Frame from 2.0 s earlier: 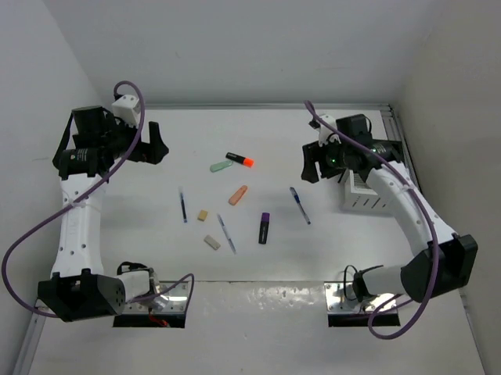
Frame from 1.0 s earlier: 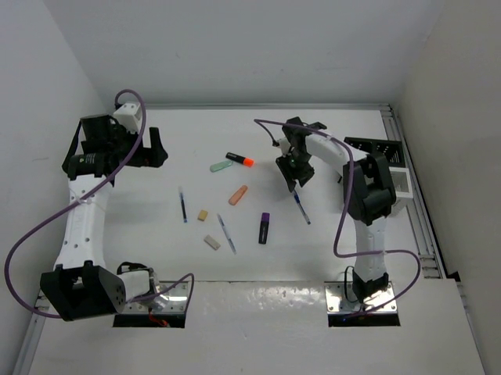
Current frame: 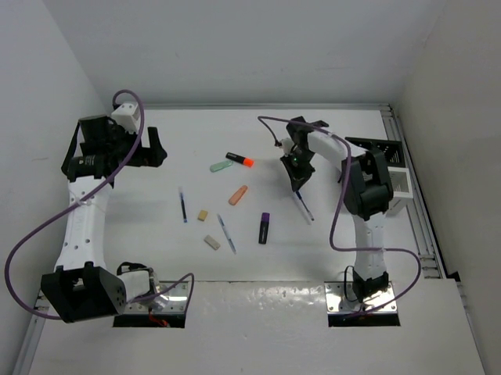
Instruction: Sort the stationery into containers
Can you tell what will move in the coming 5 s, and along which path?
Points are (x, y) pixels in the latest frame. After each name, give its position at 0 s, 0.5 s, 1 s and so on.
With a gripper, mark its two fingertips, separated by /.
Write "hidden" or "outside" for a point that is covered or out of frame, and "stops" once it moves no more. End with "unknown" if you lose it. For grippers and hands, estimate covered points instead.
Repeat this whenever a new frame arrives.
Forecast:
dark blue pen: (304, 203) (331, 143) (386, 138) (401, 146) hidden hidden hidden hidden hidden (392, 152) (392, 152)
blue pen with clear cap: (182, 205) (182, 205) (182, 205) (182, 205) (182, 205) (182, 205) (182, 205) (180, 203) (182, 167) (223, 150) (233, 151)
robot's left gripper: (138, 150)/(165, 153) (132, 144)/(162, 150) (142, 134)/(168, 138) (142, 140)/(168, 145) (143, 161)/(168, 166) (160, 193)/(181, 194) (171, 207)/(188, 207) (178, 203)/(182, 203) (183, 164)/(185, 164) (225, 148)/(227, 149) (234, 150)/(235, 150)
robot's right gripper: (296, 189)/(297, 189) (331, 121)/(333, 120) (406, 112)/(408, 112) (422, 123)/(424, 123) (400, 134)/(413, 139) (368, 133)/(384, 136) (339, 145)/(355, 146) (330, 140)/(344, 141) (285, 130)/(297, 130) (253, 110)/(265, 109) (230, 130)/(239, 128)

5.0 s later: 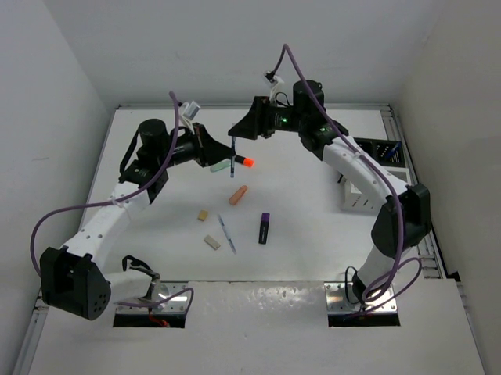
blue pen with clear cap: (233, 152) (252, 150) (386, 125) (397, 142) hidden hidden (393, 151) (393, 151) (393, 151) (393, 151) hidden
light blue pen: (226, 233) (226, 233) (226, 233) (226, 233) (226, 233) (226, 233) (226, 233) (226, 233) (232, 232) (273, 197) (363, 121)
robot's left gripper: (234, 150)/(235, 150) (218, 145)/(235, 150) (187, 140)/(211, 145) (184, 154)/(208, 158) (203, 177)/(218, 185) (207, 197)/(221, 202) (142, 159)/(166, 150) (132, 168)/(156, 157) (130, 173)/(153, 161) (133, 164)/(156, 156) (148, 140)/(170, 139)
robot's right gripper: (230, 131)/(238, 129) (252, 131)/(252, 131) (405, 105)/(407, 105) (410, 121)/(412, 121) (389, 135)/(400, 138) (338, 136)/(346, 136) (243, 193)/(249, 189) (220, 222)/(227, 215) (224, 221)/(225, 220) (235, 184)/(235, 184) (379, 103)/(380, 104)

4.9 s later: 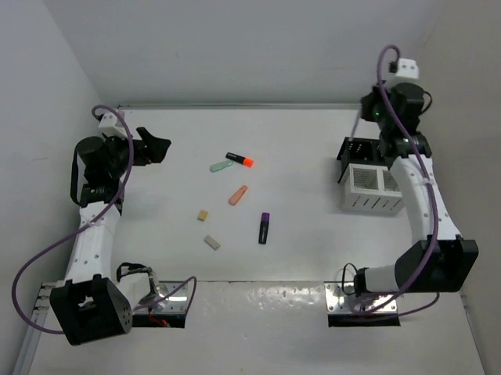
light blue pen: (358, 120) (397, 127) (389, 146) (389, 149) hidden (389, 149) stops
grey eraser: (212, 242) (212, 242) (212, 242) (212, 242) (212, 242) (212, 242) (214, 238) (236, 205) (248, 191) (253, 186) (282, 166)
robot's left gripper: (146, 141)/(169, 140) (152, 141)/(173, 139) (161, 146)/(182, 146) (181, 174)/(192, 191) (214, 219)/(209, 240) (220, 229)/(212, 247) (213, 239)/(211, 243) (243, 186)/(244, 191) (248, 189)/(249, 195) (248, 189)/(249, 194) (215, 161)/(230, 181)
robot's right gripper: (364, 99)/(364, 99) (415, 106)/(415, 106) (400, 127)/(406, 129) (367, 136)/(381, 139) (321, 182)/(332, 184) (319, 193)/(329, 195) (308, 197)/(318, 199) (273, 183)/(283, 187) (253, 187)/(262, 188) (252, 190)/(254, 190) (288, 159)/(289, 159)

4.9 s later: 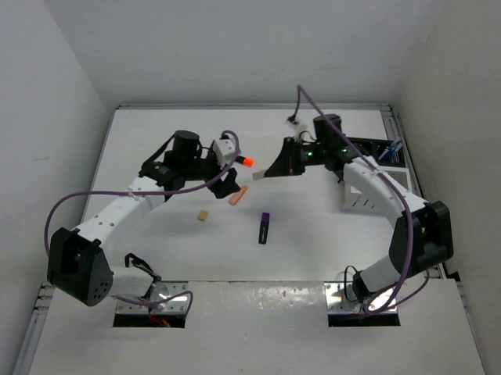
grey eraser: (261, 174) (358, 136) hidden hidden hidden hidden hidden (358, 154) (358, 154) hidden (358, 154)
small yellow eraser: (203, 215) (203, 215) (203, 215) (203, 215) (203, 216) (204, 202) (215, 154) (213, 146) hidden hidden (299, 136)
robot's left gripper: (230, 169)/(240, 188) (191, 162)/(211, 178) (181, 178)/(199, 192) (192, 200)/(206, 211) (201, 212)/(210, 220) (206, 201)/(210, 204) (214, 142)/(217, 141) (211, 140)/(214, 138) (214, 145)/(216, 143) (214, 147)/(217, 145) (195, 136)/(217, 134)
robot's right gripper: (267, 174)/(268, 174) (361, 137)/(362, 137) (356, 152)/(369, 152) (327, 142)/(339, 142) (314, 153)/(326, 153) (306, 160)/(316, 160) (264, 163)/(275, 159) (225, 157)/(239, 152) (213, 151)/(226, 147) (216, 153)/(217, 153) (306, 136)/(308, 136)

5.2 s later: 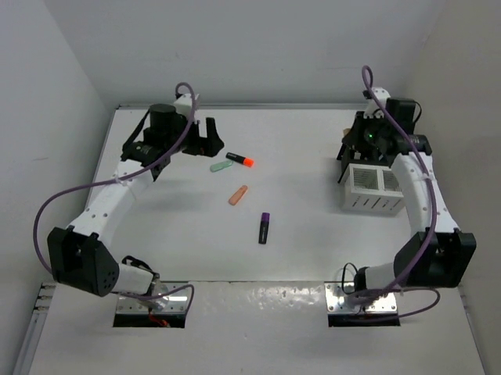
translucent green cutter: (222, 166) (222, 166) (222, 166) (222, 166) (223, 165) (236, 155) (253, 138) (279, 143) (349, 152) (396, 178) (393, 184)
robot's left gripper: (199, 139)/(223, 144) (197, 151)/(221, 161) (201, 161)/(221, 172) (212, 154)/(225, 164) (216, 168)/(222, 174) (229, 159)/(233, 163) (248, 147)/(252, 150) (252, 149)/(258, 156) (216, 146)/(236, 161) (215, 165)/(234, 182) (218, 178)/(237, 193)
robot's right gripper: (344, 139)/(346, 139) (355, 156)/(359, 156) (354, 148)/(366, 148) (339, 153)/(350, 153) (334, 156)/(344, 156) (295, 160)/(309, 159) (264, 136)/(278, 137) (255, 138)/(256, 138) (367, 142)/(369, 142) (396, 168)/(399, 168) (390, 170)/(403, 172)

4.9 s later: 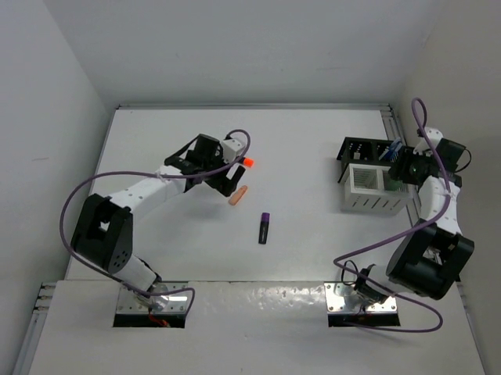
translucent orange cutter: (238, 195) (238, 195) (239, 193) (253, 155) (259, 159) (265, 160) (329, 150) (390, 170) (394, 183) stops
robot's left gripper: (216, 173)/(235, 189) (228, 191)/(242, 203) (236, 193)/(241, 197) (250, 154)/(255, 157) (258, 160)/(262, 163) (257, 159)/(265, 164) (240, 152)/(260, 162) (236, 154)/(256, 167) (228, 139)/(236, 157) (229, 146)/(231, 163) (240, 153)/(241, 167)
robot's right gripper: (390, 171)/(403, 173) (373, 159)/(387, 161) (327, 158)/(341, 158) (272, 145)/(290, 147) (263, 143)/(273, 145) (262, 146)/(263, 147) (369, 129)/(370, 129) (407, 158)/(409, 158) (391, 167)/(408, 173) (384, 164)/(401, 171) (371, 158)/(385, 165)

